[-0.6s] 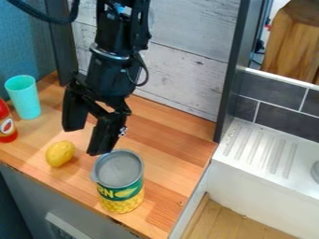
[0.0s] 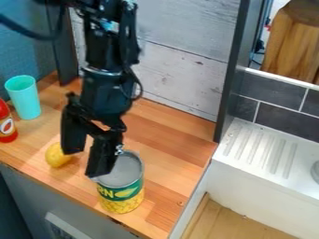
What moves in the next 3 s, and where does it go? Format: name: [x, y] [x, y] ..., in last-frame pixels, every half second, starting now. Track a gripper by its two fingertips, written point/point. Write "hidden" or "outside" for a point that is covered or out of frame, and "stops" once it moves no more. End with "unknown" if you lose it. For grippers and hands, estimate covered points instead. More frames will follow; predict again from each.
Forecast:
green and yellow corn can: [120, 182] [120, 182] [128, 175] [147, 157] [148, 136] [147, 130] [147, 130]
black robot gripper: [73, 151]/[97, 175] [74, 190]/[101, 211] [85, 201]/[114, 219] [111, 168]/[139, 185] [111, 148]/[140, 160] [90, 136]/[120, 146] [58, 134]/[88, 151]

